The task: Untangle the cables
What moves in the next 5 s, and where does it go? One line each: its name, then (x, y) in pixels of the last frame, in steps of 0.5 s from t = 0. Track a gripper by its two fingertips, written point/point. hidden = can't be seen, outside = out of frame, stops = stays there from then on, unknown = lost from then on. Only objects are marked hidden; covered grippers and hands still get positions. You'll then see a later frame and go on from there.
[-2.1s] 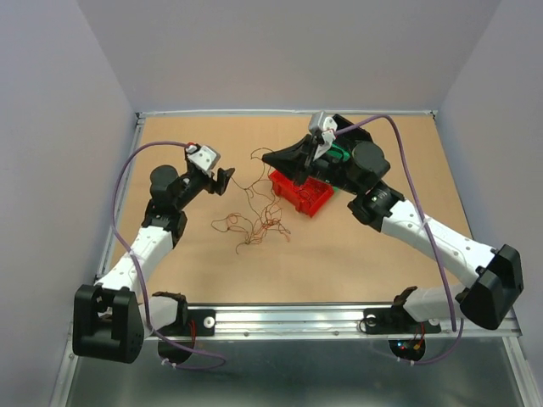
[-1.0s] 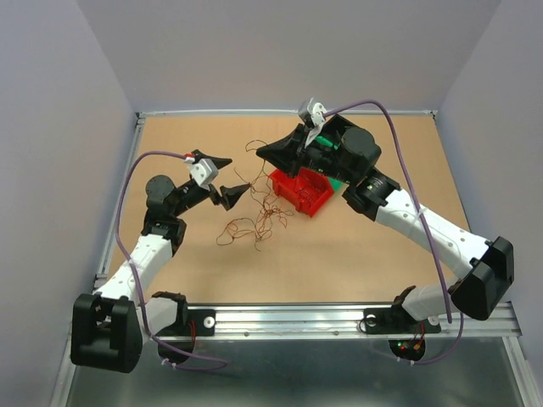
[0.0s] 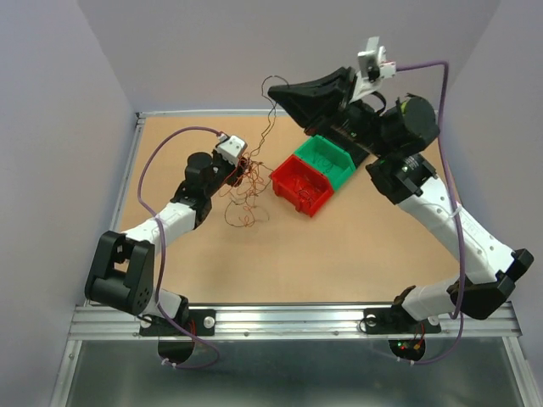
dark brown cable: (264, 129) (265, 114) (247, 138) (239, 143) (227, 145) (223, 123) (253, 54) (312, 89) (379, 107) (290, 125) (286, 142)
thin black cable: (246, 197) (318, 237) (255, 203) (251, 202) (253, 208) (253, 200) (250, 171) (210, 161) (194, 167) (210, 162) (217, 164)
thin brown cable: (247, 195) (317, 235) (253, 199) (248, 201) (252, 209) (247, 210) (228, 208) (203, 190) (190, 187) (194, 187) (198, 193)
orange cable: (244, 187) (305, 197) (250, 184) (247, 191) (252, 203) (252, 193) (245, 149) (204, 138) (181, 145) (199, 146) (209, 149)
orange cable: (247, 192) (311, 217) (251, 191) (248, 195) (253, 207) (253, 200) (242, 171) (195, 158) (179, 162) (193, 156) (202, 158)
robot's left gripper: (237, 157)/(247, 163) (213, 154)/(231, 164) (236, 169)/(247, 198) (235, 167)/(250, 192) (249, 168)/(258, 181) (255, 168)/(261, 175) (262, 180)/(262, 181) (202, 148)/(202, 148) (186, 154)/(187, 154) (203, 152)/(204, 152) (211, 152)/(211, 152)
robot's right gripper: (269, 86)/(269, 86) (278, 59)/(278, 59) (258, 104)/(258, 104) (241, 114)/(241, 114) (234, 116)/(234, 116) (219, 84)/(219, 84) outside (319, 62)/(319, 62) (399, 75)/(399, 75) (301, 104)/(301, 104) (290, 122)/(290, 122)

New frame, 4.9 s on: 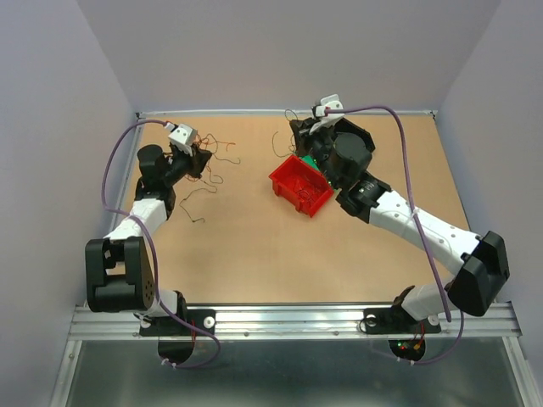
dark brown cable: (287, 138) (285, 156) (293, 170) (300, 178) (300, 181) stops
thin black cable: (216, 165) (222, 164) (223, 164) (225, 165) (228, 167) (231, 170) (244, 182) (254, 190) (257, 195) (259, 199) (260, 201)
orange cable: (208, 148) (215, 152) (217, 153) (219, 154) (222, 156) (226, 158) (235, 167) (243, 176) (247, 180) (249, 183) (251, 188)
orange cable: (200, 158) (207, 160) (210, 161) (211, 161) (214, 161) (217, 162) (230, 173) (240, 181) (244, 184) (247, 187) (249, 191)
robot's left gripper: (210, 152)/(210, 152) (216, 154)/(216, 154) (217, 154)/(217, 154) (218, 154)/(218, 154) (219, 155)/(219, 155) (225, 158)/(225, 159) (239, 172)/(239, 172) (251, 185)/(251, 186) (254, 189)/(254, 190) (257, 193)/(257, 193) (256, 191)/(258, 199)
robot's right gripper: (290, 120)/(290, 120) (287, 145)/(287, 145) (292, 158)/(292, 158) (312, 161)/(312, 161) (295, 191)/(295, 191) (292, 179)/(300, 176) (278, 179)/(294, 168) (263, 188)/(273, 173) (263, 187)/(269, 175) (259, 192)/(262, 184) (262, 183)/(262, 183)

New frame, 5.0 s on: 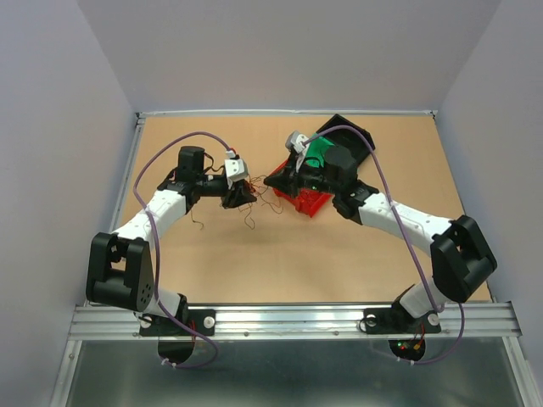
thin black cable: (260, 201) (264, 200) (263, 196) (262, 161) (265, 149) (323, 114) (314, 125) (330, 131) (327, 146) (327, 156) (325, 162)
thin brown cable: (206, 189) (203, 192) (203, 192) (212, 191) (224, 183) (208, 161) (204, 161) (205, 161) (209, 163) (215, 169) (221, 175)
orange cable: (251, 188) (259, 214) (258, 219) (260, 186) (258, 181) (232, 164) (227, 163) (229, 162) (233, 163) (240, 168) (248, 174)
orange cable: (249, 191) (268, 211) (271, 217) (262, 189) (257, 185) (228, 169) (224, 168) (226, 167) (229, 169) (236, 173) (244, 179)
robot's left gripper: (256, 191)/(258, 199) (249, 178)/(254, 202) (244, 172)/(250, 199) (258, 175)/(267, 200) (261, 188)/(261, 188) (232, 166)/(232, 166) (232, 163)/(232, 163) (234, 163)/(234, 163) (238, 165)/(238, 165) (244, 169)/(244, 169) (253, 175)/(253, 175)
robot's right gripper: (262, 182)/(262, 182) (268, 180)/(268, 180) (267, 176)/(267, 176) (265, 130)/(265, 130) (268, 123)/(268, 123) (348, 101)/(348, 101) (331, 109)/(331, 109) (340, 120)/(340, 120) (326, 136)/(326, 136) (321, 161)/(321, 161) (316, 157)/(327, 156)

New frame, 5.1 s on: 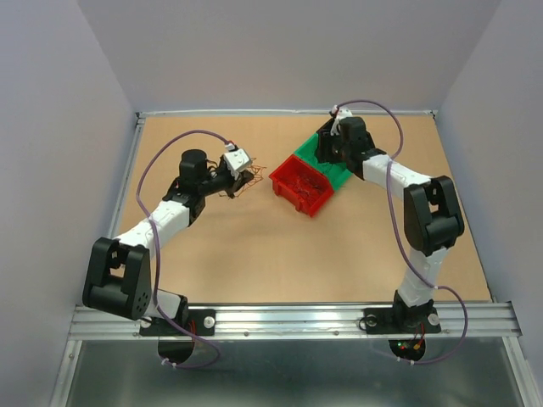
thin brown cable: (222, 176) (225, 179) (228, 181) (238, 185) (246, 187) (243, 184) (247, 185) (252, 187) (250, 182) (245, 170) (271, 153)
orange cable: (249, 176) (254, 183) (255, 190) (257, 210) (260, 229) stops
orange cable: (245, 180) (250, 187) (253, 194) (261, 209) (268, 221) stops
robot's left gripper: (253, 176)/(253, 176) (259, 183)/(259, 183) (263, 194)/(263, 194) (259, 184)/(264, 203) (242, 164)/(255, 185) (206, 157)/(227, 166) (234, 178)/(234, 178) (240, 169)/(240, 169) (241, 173)/(241, 173) (241, 169)/(241, 169) (268, 149)/(268, 149)
robot's right gripper: (314, 154)/(328, 152) (296, 157)/(312, 148) (263, 196)/(267, 178) (262, 192)/(262, 192) (268, 200)/(273, 190) (268, 209)/(279, 197) (268, 209)/(279, 196) (259, 202)/(271, 186) (256, 197)/(256, 196) (261, 164)/(261, 164) (279, 138)/(279, 138)

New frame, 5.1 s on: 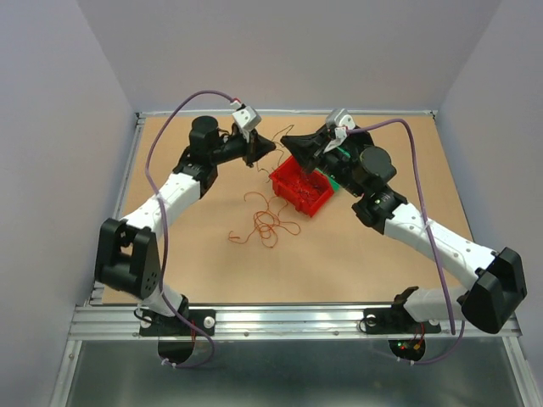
thin brown cable: (276, 149) (300, 144) (302, 172) (298, 183) stops
robot's left gripper: (276, 144)/(276, 144) (301, 140)/(301, 140) (306, 155)/(306, 155) (297, 172)/(297, 172) (295, 175)/(295, 175) (295, 175)/(295, 175) (291, 173)/(297, 178) (287, 166)/(295, 174) (281, 163)/(289, 170) (269, 150)/(278, 157) (240, 149)/(262, 165)
robot's right gripper: (282, 136)/(282, 136) (300, 136)/(300, 136) (301, 158)/(301, 158) (296, 189)/(296, 189) (297, 191)/(298, 191) (306, 171)/(311, 170) (308, 175)/(314, 174) (305, 178)/(311, 176) (305, 175)/(306, 175) (302, 182)/(302, 182) (301, 172)/(307, 170)

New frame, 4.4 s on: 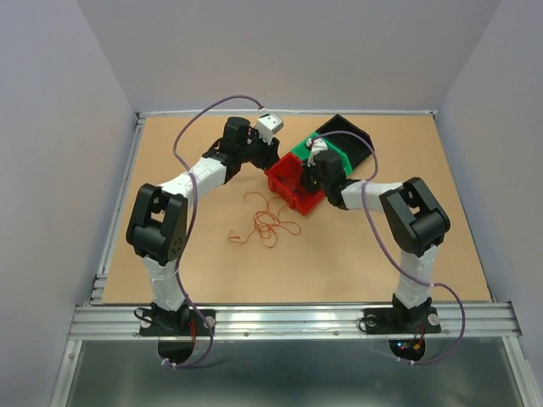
orange cable: (260, 229) (260, 229) (260, 229) (260, 229) (260, 229) (260, 225) (262, 205) (281, 162) (307, 113) (314, 109) (329, 111)
robot's left gripper: (272, 153)/(280, 159) (249, 147)/(267, 162) (220, 147)/(243, 161) (229, 158)/(249, 175) (230, 164)/(249, 180) (205, 153)/(228, 164) (207, 151)/(230, 162) (215, 155)/(236, 169) (228, 155)/(245, 174) (264, 181)/(274, 203) (281, 191)/(290, 205)
robot's right gripper: (302, 179)/(302, 179) (303, 179)/(306, 178) (289, 177)/(308, 170) (270, 227)/(285, 214) (255, 253)/(266, 238) (233, 245)/(240, 228) (238, 202)/(238, 202) (274, 91)/(274, 91) (328, 38)/(328, 38) (322, 39)/(322, 39) (327, 53)/(327, 53)

